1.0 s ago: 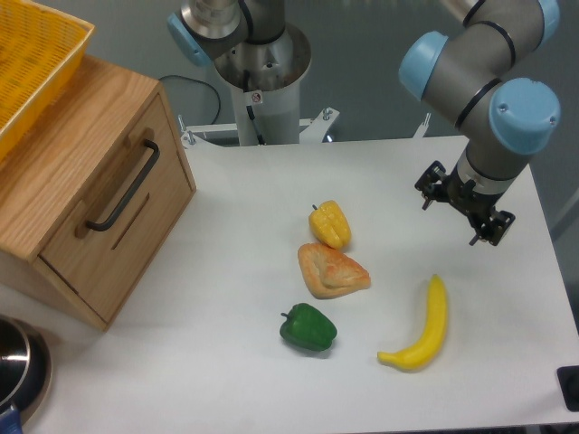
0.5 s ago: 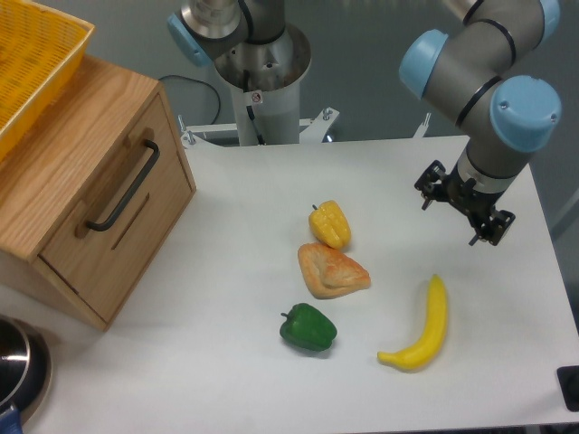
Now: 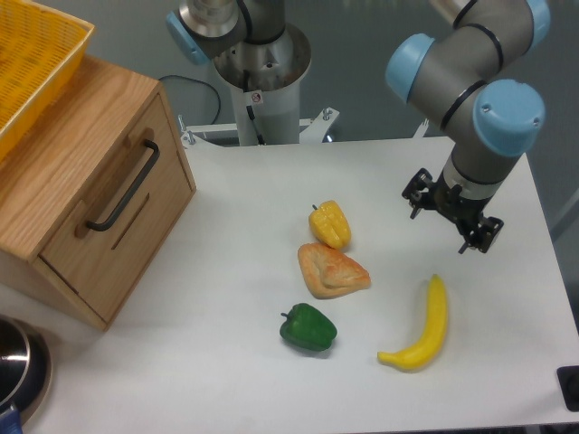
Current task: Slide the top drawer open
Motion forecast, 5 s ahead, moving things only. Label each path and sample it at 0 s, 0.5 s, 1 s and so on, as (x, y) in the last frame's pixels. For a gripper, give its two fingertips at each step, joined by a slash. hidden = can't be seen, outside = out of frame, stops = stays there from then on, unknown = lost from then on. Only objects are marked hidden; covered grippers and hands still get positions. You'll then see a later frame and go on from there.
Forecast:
gripper: (465, 248)/(419, 217) (433, 236)/(386, 207) (354, 221)/(312, 190) (287, 216)/(252, 193) (227, 209)/(178, 177) (207, 203)/(158, 172) (189, 200)/(142, 168) (182, 202)/(135, 170) (176, 205)/(129, 174) (183, 209)/(135, 179) (193, 211)/(145, 181)

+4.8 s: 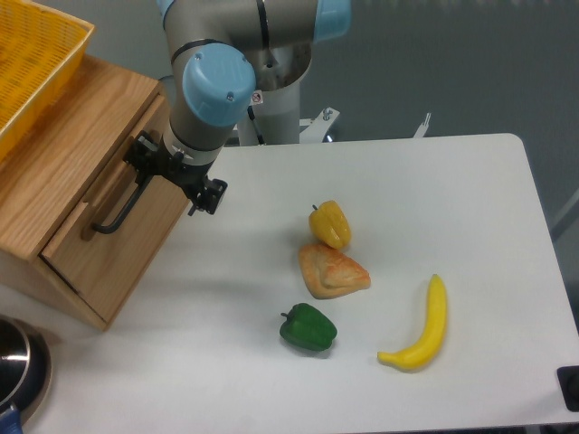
wooden top drawer with black handle: (86, 185) (92, 188) (104, 193) (113, 197) (121, 200) (130, 204) (140, 208) (147, 211) (151, 213) stops
gripper: (190, 210)/(142, 181) (197, 212)/(148, 182) (212, 214)/(162, 187) (224, 214)/(174, 188) (234, 215)/(183, 190) (244, 215)/(192, 191) (256, 217)/(204, 194) (270, 216)/(217, 195) (286, 217)/(233, 197) (294, 214)/(241, 195) (322, 221)/(268, 201)

